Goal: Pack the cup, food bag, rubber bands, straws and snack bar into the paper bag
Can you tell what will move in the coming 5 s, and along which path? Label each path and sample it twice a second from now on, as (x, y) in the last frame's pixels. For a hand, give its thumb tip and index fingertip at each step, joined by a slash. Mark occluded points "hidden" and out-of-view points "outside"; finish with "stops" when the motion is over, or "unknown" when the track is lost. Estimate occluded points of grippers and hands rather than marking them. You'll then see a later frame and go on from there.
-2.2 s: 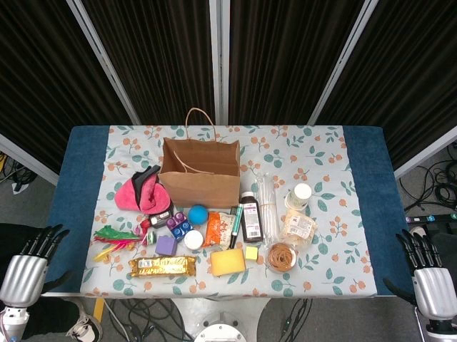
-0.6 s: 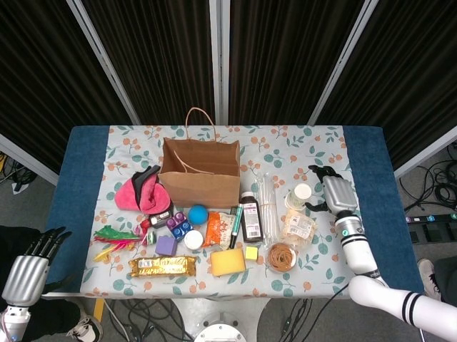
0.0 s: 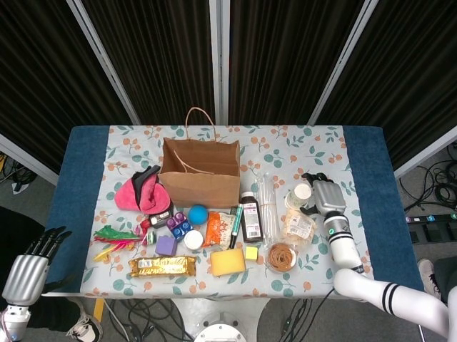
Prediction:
white paper cup: (298, 197) (297, 198) (295, 179) (269, 140) (227, 150) (214, 161) hidden hidden hidden hidden hidden
right robot hand: (300, 208)/(302, 175) (298, 207)/(300, 183) (296, 190)/(299, 163) (271, 157)/(281, 123) (230, 166)/(227, 131) (224, 179)/(218, 133) (252, 182)/(253, 126) (318, 236)/(303, 192) (321, 253)/(304, 212) (311, 249)/(295, 211) (307, 244)/(293, 214)

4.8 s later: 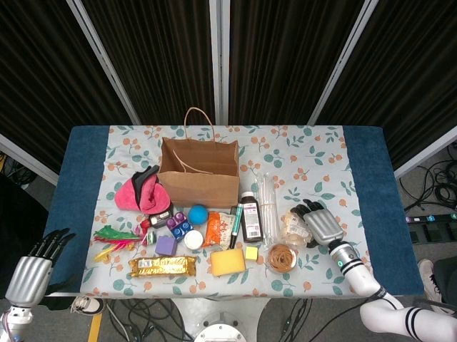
clear food bag: (298, 229) (300, 214) (278, 180) (213, 153) (204, 151) (199, 170) (200, 182) hidden hidden hidden hidden
left robot hand: (78, 276)/(76, 234) (78, 277)/(76, 235) (80, 278)/(79, 236) (85, 281)/(85, 239) stops
right robot hand: (307, 246)/(291, 210) (311, 229)/(298, 201) (292, 198)/(280, 166) (228, 172)/(216, 136) (216, 168)/(209, 134) (209, 166)/(204, 124) (242, 184)/(240, 140) (315, 241)/(305, 199) (312, 277)/(294, 237) (295, 276)/(276, 237) (286, 279)/(267, 241)

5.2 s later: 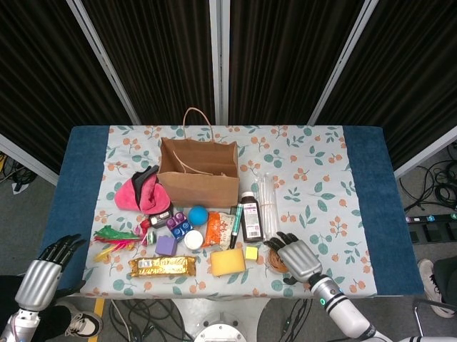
tub of rubber bands: (281, 257) (282, 255) (280, 236) (258, 185) (218, 154) (213, 160) (221, 169) (223, 172) stops
right robot hand: (283, 279)/(264, 242) (284, 272)/(269, 241) (283, 253)/(270, 220) (260, 207)/(250, 168) (219, 175)/(209, 133) (213, 178)/(202, 140) (216, 178)/(204, 134) (260, 183)/(250, 138) (288, 199)/(272, 160) (299, 214)/(274, 182) (277, 208)/(250, 179)

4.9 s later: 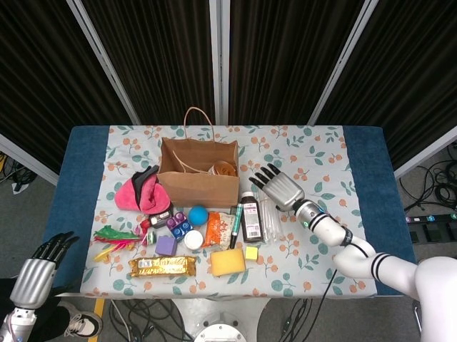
bundle of clear straws: (268, 206) (271, 207) (272, 208) (270, 207) (272, 208) (290, 213) (310, 217) (315, 218) stops
right robot hand: (276, 207)/(249, 178) (281, 212)/(255, 185) (307, 218)/(282, 186) (298, 218)/(274, 186) (280, 216)/(258, 187) (304, 221)/(282, 190) (318, 223)/(294, 188) (318, 218)/(293, 189) (324, 220)/(297, 197) (320, 224)/(294, 206) (315, 226)/(294, 211)

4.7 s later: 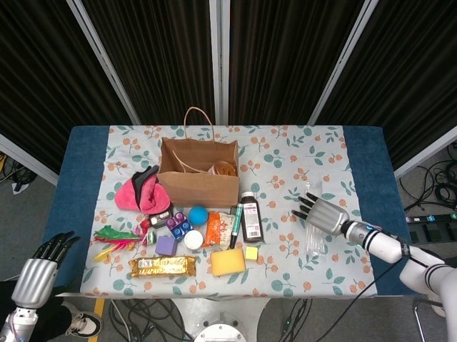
bundle of clear straws: (314, 218) (315, 216) (309, 202) (257, 157) (211, 153) (212, 155) (214, 160) (213, 165) stops
left robot hand: (81, 279)/(80, 237) (81, 279)/(79, 237) (81, 279)/(81, 238) (82, 279)/(81, 239) (82, 279)/(81, 238) (82, 280)/(81, 239) (82, 280)/(81, 239) (83, 280)/(82, 239) (86, 281)/(85, 240) (99, 287)/(103, 249) (127, 291)/(138, 256)
right robot hand: (316, 227)/(292, 212) (314, 225)/(295, 211) (309, 209)/(291, 194) (265, 171)/(248, 145) (215, 160)/(211, 133) (207, 158)/(215, 135) (204, 162)/(214, 128) (204, 165)/(213, 115) (262, 179)/(262, 125) (328, 210)/(323, 160) (355, 223)/(353, 173)

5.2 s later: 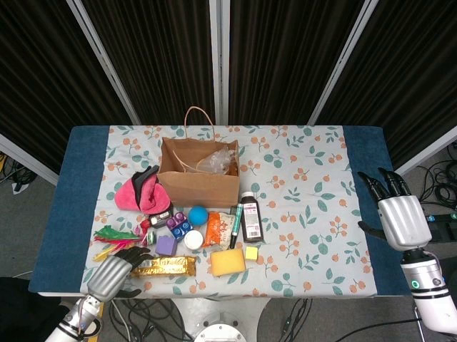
gold snack bar: (163, 266) (163, 266) (163, 267) (164, 268) (163, 262) (150, 224) (135, 171) (142, 148) (158, 145) (176, 142) (176, 158)
left robot hand: (141, 291)/(154, 257) (144, 288)/(155, 259) (148, 285)/(157, 258) (152, 283)/(158, 259) (151, 277)/(154, 255) (139, 242)/(138, 218) (125, 192)/(121, 167) (130, 166)/(133, 140) (138, 158)/(150, 134) (156, 151)/(175, 129) (159, 170)/(174, 148)
right robot hand: (358, 223)/(358, 172) (361, 223)/(361, 173) (362, 223)/(363, 174) (366, 222)/(366, 174) (370, 220)/(372, 174) (380, 227)/(383, 183) (390, 249)/(391, 209) (384, 254)/(385, 214) (387, 252)/(389, 214) (391, 252)/(393, 214) (388, 249)/(391, 212)

